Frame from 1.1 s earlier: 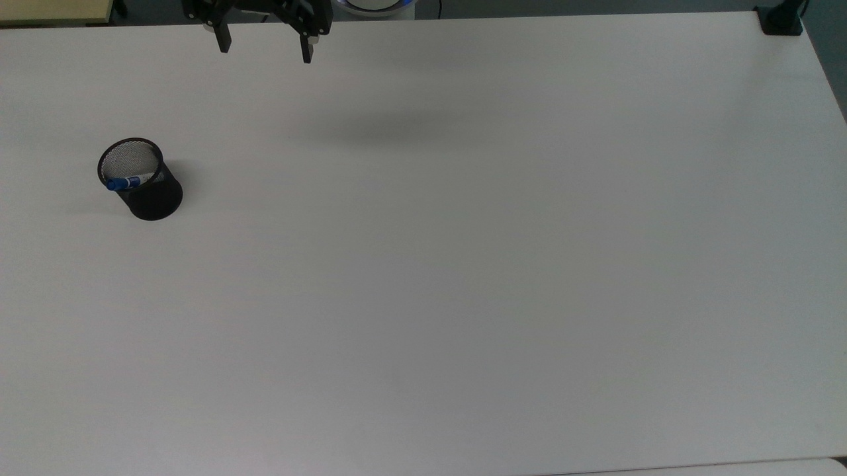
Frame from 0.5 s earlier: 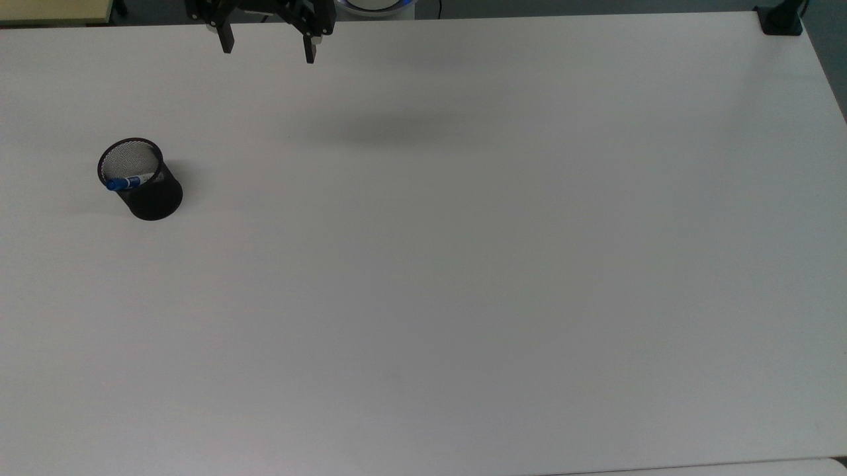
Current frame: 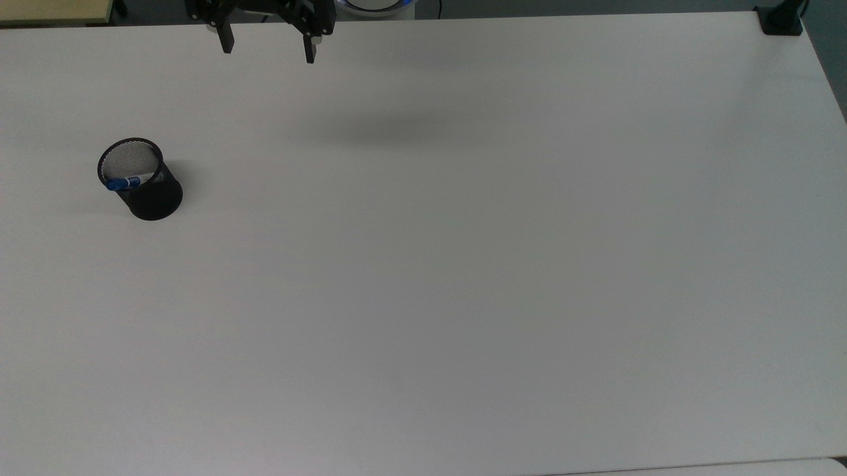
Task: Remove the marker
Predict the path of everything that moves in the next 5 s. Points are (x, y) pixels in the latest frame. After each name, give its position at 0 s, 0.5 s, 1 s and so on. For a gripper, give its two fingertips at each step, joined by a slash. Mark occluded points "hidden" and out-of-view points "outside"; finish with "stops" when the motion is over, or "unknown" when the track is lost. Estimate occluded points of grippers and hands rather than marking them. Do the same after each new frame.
blue and white marker: (139, 181) (139, 181) (139, 181) (139, 181) (139, 181) (138, 181) (132, 181) (111, 153) (152, 81) (261, 111) (330, 174)
gripper: (232, 48)/(307, 57) (215, 59)/(289, 57) (167, 103)/(240, 106) (95, 120)/(167, 132) (83, 153)/(147, 168) (84, 172)/(136, 185) (107, 186)/(118, 189) (76, 160)/(88, 164) (101, 44)/(115, 46) (270, 135)/(282, 134) (321, 198)/(332, 198)

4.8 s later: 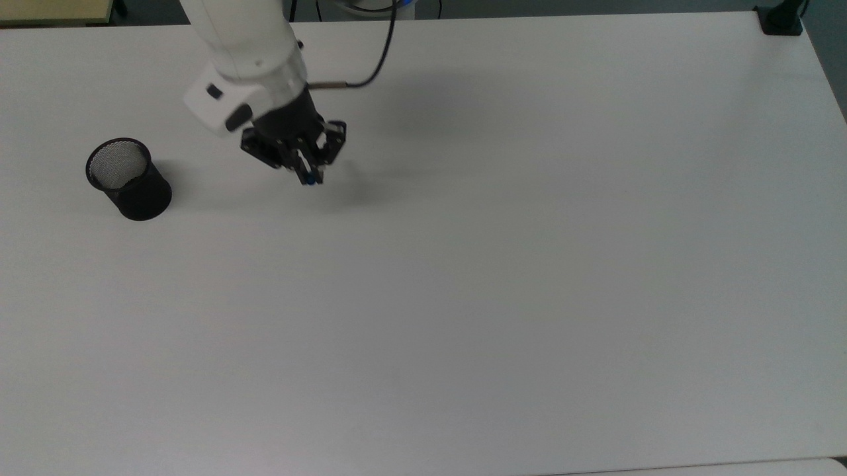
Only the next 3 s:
blue and white marker: (318, 157) (347, 198) (360, 215) stops
gripper: (306, 179)/(317, 178) (337, 227)/(347, 226) (352, 248)/(363, 248) (335, 249)/(381, 247) (272, 114)/(343, 121) outside/(317, 13) (244, 22)/(318, 33)

